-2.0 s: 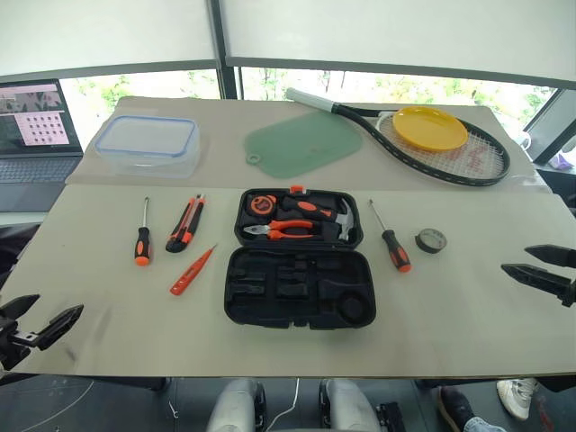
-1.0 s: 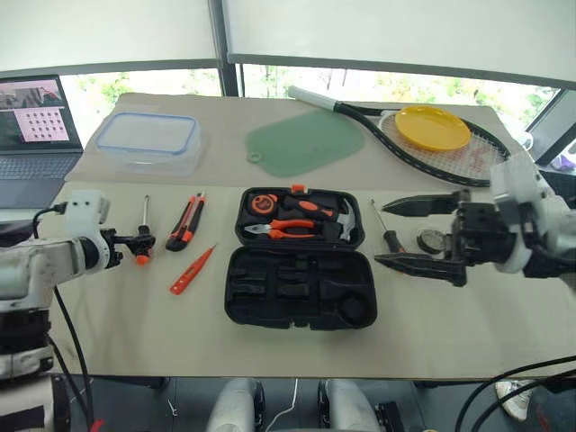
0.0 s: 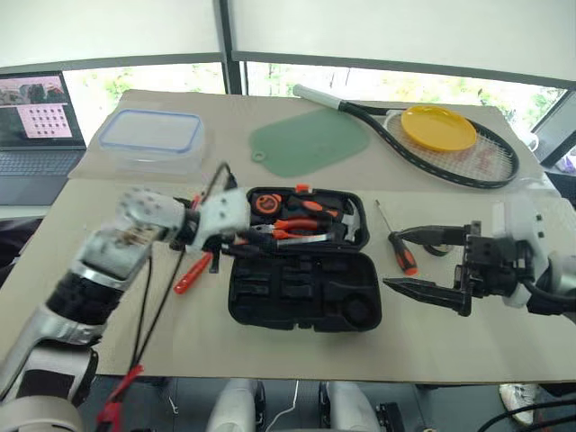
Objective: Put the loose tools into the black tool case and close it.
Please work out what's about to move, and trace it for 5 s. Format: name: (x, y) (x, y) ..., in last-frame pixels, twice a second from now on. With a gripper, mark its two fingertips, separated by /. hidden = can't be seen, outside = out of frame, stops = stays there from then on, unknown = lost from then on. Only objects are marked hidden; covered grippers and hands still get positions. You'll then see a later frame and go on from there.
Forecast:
black and orange screwdriver: (272, 242) (278, 247) (284, 252) (286, 257) (284, 257) (285, 255) (286, 254) (288, 254) (288, 254) (286, 254) (282, 255)
left gripper: (273, 240)/(269, 252) (276, 244)/(273, 255) (279, 248)/(276, 257) (282, 257)/(278, 266) (289, 249)/(285, 255) (293, 247)/(290, 253) (295, 248)/(292, 254) (297, 249)/(294, 255) (306, 240)/(303, 244) (292, 206)/(293, 231) (279, 207)/(280, 249)
right gripper: (394, 235)/(383, 281) (399, 234)/(383, 278) (403, 233)/(383, 274) (396, 229)/(375, 271) (395, 230)/(374, 272) (396, 233)/(375, 273) (398, 236)/(376, 274) (400, 239)/(377, 275) (421, 240)/(396, 270) (470, 264)/(435, 282) (447, 262)/(413, 272)

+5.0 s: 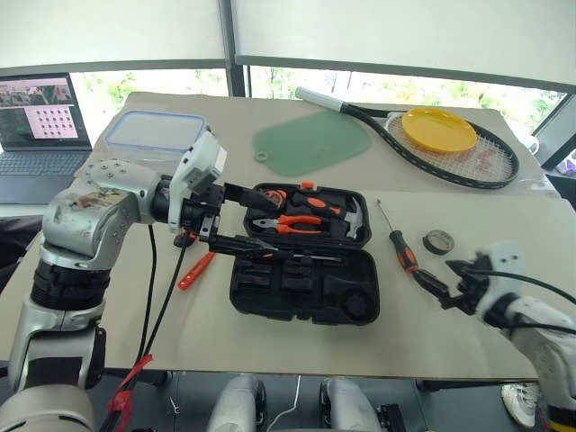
black and orange screwdriver: (400, 245) (398, 240) (404, 190) (324, 262) (330, 266) (328, 267) (324, 268) (327, 269) stops
orange voltage tester pen: (197, 268) (197, 268) (197, 268) (197, 268) (197, 268) (197, 268) (197, 268) (197, 268) (197, 268) (196, 266) (207, 258)
left gripper: (278, 207)/(279, 250) (274, 200)/(277, 244) (241, 223)/(245, 267) (232, 240)/(235, 286) (231, 232)/(234, 277) (236, 228)/(239, 272) (231, 227)/(235, 270) (194, 242)/(209, 277) (158, 256)/(183, 283) (181, 253)/(200, 271) (205, 248)/(213, 260)
right gripper: (445, 262)/(411, 271) (416, 248)/(393, 251) (424, 201)/(406, 209) (340, 258)/(341, 273) (342, 258)/(344, 275) (319, 245)/(316, 266) (315, 261)/(315, 268) (337, 245)/(335, 272) (359, 229)/(355, 277) (357, 232)/(351, 282) (359, 237)/(349, 287)

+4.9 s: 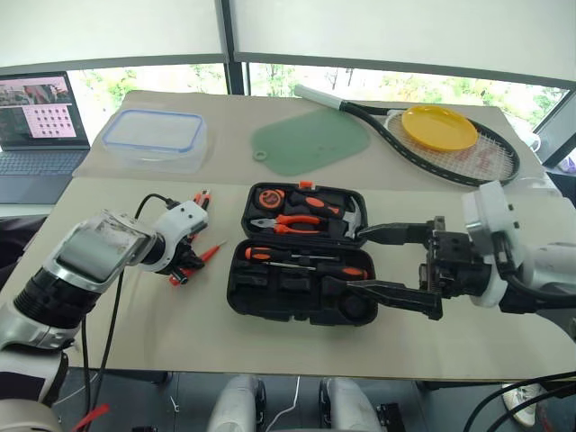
orange voltage tester pen: (195, 265) (240, 240) (266, 262) (276, 273) stops
orange and black utility knife: (192, 220) (192, 220) hidden hidden (192, 220) (192, 220) (192, 220) (192, 220) (192, 220) (199, 224) (227, 251)
left gripper: (193, 254)/(203, 266) (238, 233)/(239, 245) (267, 256)/(264, 266) (277, 268)/(273, 277) (274, 246)/(269, 274) (289, 252)/(286, 267) (269, 260)/(269, 266) (197, 227)/(212, 242) (178, 220)/(203, 234) (188, 227)/(213, 238) (213, 247)/(227, 265)
right gripper: (356, 234)/(347, 284) (368, 244)/(357, 293) (373, 251)/(361, 298) (375, 248)/(360, 293) (375, 245)/(360, 289) (377, 244)/(361, 285) (374, 241)/(358, 281) (361, 234)/(346, 276) (350, 233)/(339, 276) (343, 238)/(334, 282) (352, 248)/(342, 293)

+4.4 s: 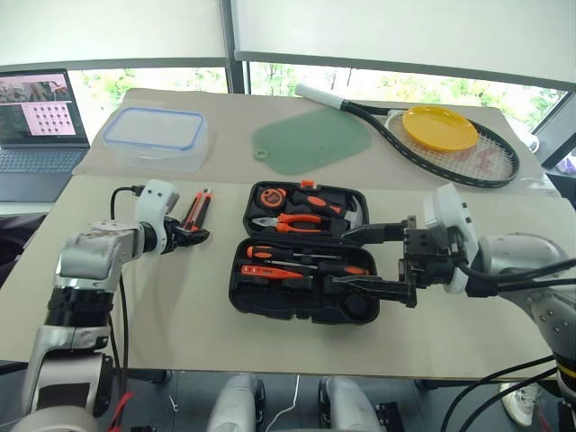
orange and black utility knife: (193, 219) (221, 246) (249, 273) (275, 295) (277, 296) (280, 297) (283, 298) (286, 299) stops
left gripper: (183, 223)/(210, 233) (208, 243)/(224, 259) (233, 262)/(239, 286) (256, 278)/(252, 307) (254, 279)/(250, 300) (251, 279)/(249, 292) (248, 282)/(246, 288) (255, 282)/(252, 289) (275, 292)/(272, 298) (290, 295)/(287, 301) (282, 274)/(279, 288)
right gripper: (341, 236)/(332, 280) (350, 246)/(340, 291) (359, 256)/(348, 301) (367, 263)/(356, 307) (367, 262)/(354, 306) (367, 261)/(353, 304) (366, 260)/(352, 303) (366, 256)/(352, 298) (367, 258)/(353, 301) (374, 264)/(358, 306) (401, 259)/(381, 296)

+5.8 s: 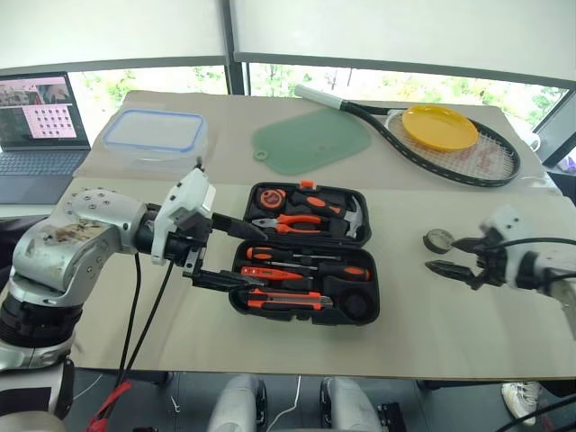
black tool case: (304, 256) (304, 256) (304, 256) (304, 256) (304, 256) (304, 256) (309, 265) (313, 296) stops
black and orange screwdriver: (282, 255) (282, 255) (282, 255) (282, 255) (282, 255) (282, 255) (284, 264) (285, 294) stops
black and orange screwdriver: (329, 269) (329, 269) (329, 269) (329, 269) (329, 269) (329, 269) (334, 278) (341, 311) stops
orange voltage tester pen: (274, 273) (274, 273) (274, 273) (274, 273) (274, 273) (274, 273) (276, 285) (278, 320) (277, 320) stops
orange and black utility knife: (288, 299) (288, 299) (288, 299) (288, 299) (288, 299) (288, 299) (291, 311) (294, 351) (294, 351) (292, 350) (289, 348)
black tape roll: (438, 241) (413, 260) (381, 283) (360, 297) (359, 303) (359, 303) (364, 312) (375, 348) (375, 348) (373, 348) (369, 349)
left gripper: (267, 238)/(265, 284) (265, 241)/(262, 289) (261, 247)/(257, 296) (259, 251)/(255, 298) (255, 245)/(252, 291) (232, 255)/(231, 258) (236, 270)/(235, 276) (235, 306)/(233, 316) (252, 243)/(262, 249) (246, 251)/(251, 255) (248, 249)/(253, 253)
right gripper: (451, 244)/(425, 264) (414, 264)/(393, 280) (379, 287)/(364, 299) (356, 297)/(348, 313) (356, 280)/(355, 327) (395, 263)/(394, 266) (381, 271)/(381, 275) (392, 301)/(392, 306) (407, 245)/(391, 259) (378, 254)/(373, 258) (373, 247)/(369, 251)

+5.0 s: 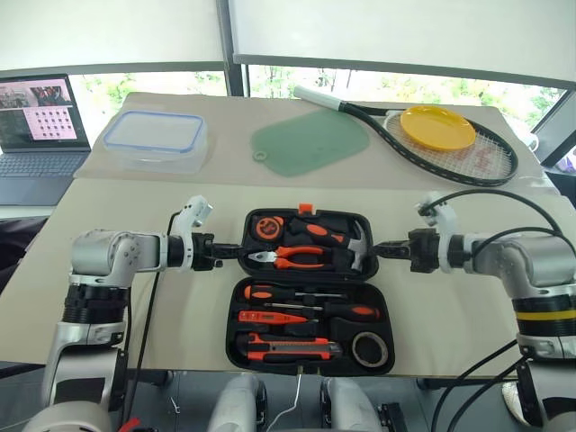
black tool case: (311, 295) (310, 293) (309, 291) (311, 269) (319, 231) (307, 243) (286, 261) (285, 267) (298, 264) (311, 259) (311, 260)
black and orange screwdriver: (283, 293) (283, 292) (282, 290) (284, 275) (292, 250) (279, 250) (265, 250) hidden hidden hidden hidden
black and orange screwdriver: (337, 311) (336, 311) (336, 308) (337, 291) (343, 262) (328, 263) (311, 262) hidden hidden hidden hidden
orange voltage tester pen: (274, 318) (273, 315) (273, 313) (275, 297) (285, 269) (271, 269) (256, 268) hidden hidden hidden hidden
orange and black utility knife: (289, 348) (287, 346) (287, 343) (290, 325) (300, 294) (284, 293) (267, 292) hidden hidden hidden hidden
black tape roll: (369, 349) (366, 351) (366, 348) (366, 328) (372, 293) (356, 294) (338, 292) hidden hidden hidden hidden
left gripper: (248, 249)/(253, 253) (249, 247)/(254, 250) (249, 245)/(254, 248) (249, 231)/(253, 234) (251, 207)/(255, 211) (225, 209)/(240, 220) (175, 235)/(206, 257) (178, 248)/(197, 263) (226, 228)/(225, 233) (258, 254)/(256, 259) (288, 257)/(285, 263)
right gripper: (373, 247)/(369, 251) (379, 256)/(374, 260) (369, 256)/(364, 261) (377, 238)/(372, 242) (385, 211)/(382, 215) (399, 229)/(389, 239) (413, 270)/(395, 298) (381, 311)/(370, 338) (351, 302)/(349, 309) (361, 280)/(359, 284) (371, 294)/(370, 298)

